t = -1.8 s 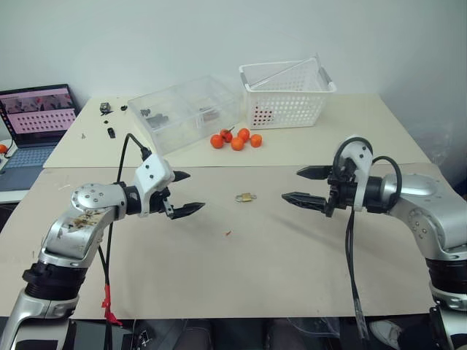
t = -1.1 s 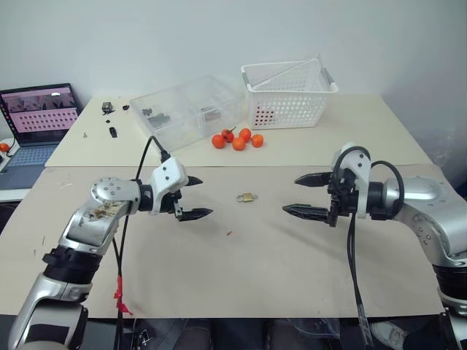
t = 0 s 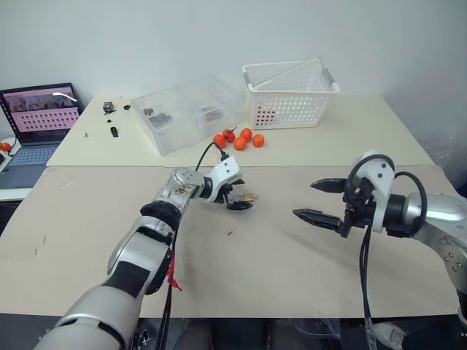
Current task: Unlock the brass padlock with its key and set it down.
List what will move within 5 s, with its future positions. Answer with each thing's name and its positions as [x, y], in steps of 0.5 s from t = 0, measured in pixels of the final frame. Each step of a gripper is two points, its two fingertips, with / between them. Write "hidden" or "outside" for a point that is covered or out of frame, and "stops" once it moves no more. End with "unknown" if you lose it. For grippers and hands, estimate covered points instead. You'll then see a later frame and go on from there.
brass padlock: [248, 198] [249, 199] [249, 199] [244, 204] [232, 214] [234, 214] [247, 216] [254, 219] stops
small silver key: [256, 197] [257, 198] [258, 200] [253, 205] [242, 216] [244, 215] [257, 216] [264, 220] stops
left gripper: [244, 182]/[253, 206] [247, 188]/[254, 205] [251, 194]/[255, 205] [246, 201]/[249, 209] [235, 210]/[236, 220] [236, 212]/[238, 219] [248, 215]/[251, 220] [254, 219]/[257, 223] stops
right gripper: [310, 186]/[293, 211] [315, 186]/[296, 211] [319, 185]/[299, 211] [312, 189]/[293, 215] [291, 196]/[276, 225] [275, 199]/[266, 223] [268, 199]/[261, 220] [267, 204]/[260, 221] [266, 213]/[262, 223] [267, 215]/[263, 224] [266, 217]/[263, 224]

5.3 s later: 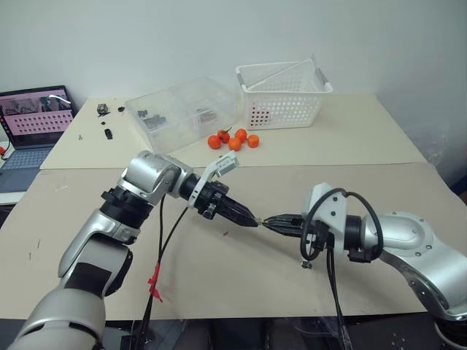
brass padlock: [255, 221] [256, 221] [256, 222] [252, 221] [253, 223] [256, 224] [262, 221] [270, 220] stops
small silver key: [266, 222] [266, 223] [266, 224] [262, 223] [263, 224] [267, 225] [273, 223] [280, 221] stops
left gripper: [255, 220]/[258, 225] [257, 219]/[258, 227] [258, 218]/[258, 229] [253, 219]/[254, 227] [253, 222]/[256, 228] [256, 223]/[259, 229] [262, 221]/[265, 226] [270, 220]/[273, 224] stops
right gripper: [263, 220]/[262, 224] [264, 221]/[263, 224] [269, 220]/[266, 227] [278, 209]/[270, 233] [276, 207]/[269, 232] [272, 205]/[265, 230] [267, 208]/[262, 232] [265, 208]/[260, 226] [264, 214]/[259, 224] stops

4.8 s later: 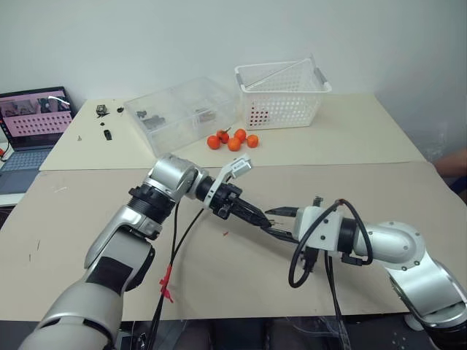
brass padlock: [269, 222] [268, 220] [268, 219] [266, 215] [269, 205] [271, 201] [273, 199] [268, 195] [266, 193] [265, 207] [264, 203]
small silver key: [279, 224] [279, 223] [279, 222] [280, 218] [284, 209] [285, 205] [287, 203] [282, 200] [281, 198] [279, 211] [279, 206]
left gripper: [269, 221]/[271, 226] [267, 219]/[270, 224] [267, 219]/[270, 224] [260, 210]/[266, 225] [248, 191]/[255, 204] [249, 188]/[252, 194] [251, 199]/[253, 203] [258, 198]/[260, 202] [260, 195]/[263, 198] [260, 192]/[263, 195] [261, 190]/[263, 194]
right gripper: [265, 212]/[260, 227] [265, 214]/[262, 225] [265, 216]/[262, 224] [266, 211]/[264, 220] [271, 203]/[268, 211] [273, 198]/[269, 207] [276, 197]/[272, 206] [272, 194]/[266, 203] [271, 192]/[264, 201] [269, 205]/[262, 214] [269, 199]/[261, 209]

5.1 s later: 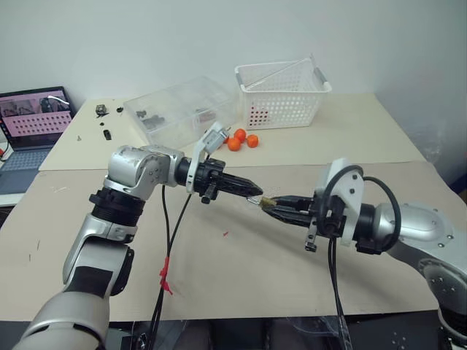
brass padlock: [264, 202] [264, 202] [267, 209] [255, 227] [240, 228] [245, 240] [249, 243] [249, 243] [249, 243] [249, 243] [247, 237]
small silver key: [279, 205] [280, 203] [282, 211] [268, 227] [251, 227] [257, 240] [260, 243] [260, 244] [260, 244] [260, 244] [258, 239]
left gripper: [261, 190]/[263, 193] [261, 190]/[263, 193] [243, 180]/[247, 194] [226, 175]/[228, 204] [213, 178]/[216, 211] [208, 176]/[213, 211] [213, 176]/[216, 212] [217, 179]/[222, 214] [217, 179]/[221, 214] [212, 179]/[215, 215] [211, 179]/[214, 214]
right gripper: [269, 198]/[261, 208] [271, 197]/[263, 207] [273, 203]/[266, 213] [260, 220]/[255, 230] [247, 222]/[242, 230] [250, 233]/[246, 245] [283, 219]/[277, 236] [278, 219]/[276, 248] [260, 229]/[259, 252] [250, 241]/[248, 245] [252, 235]/[250, 240]

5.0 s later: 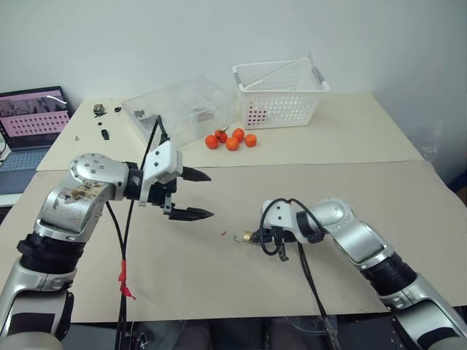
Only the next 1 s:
right gripper: [252, 235]/[250, 240] [266, 222]/[265, 225] [280, 207]/[279, 233]

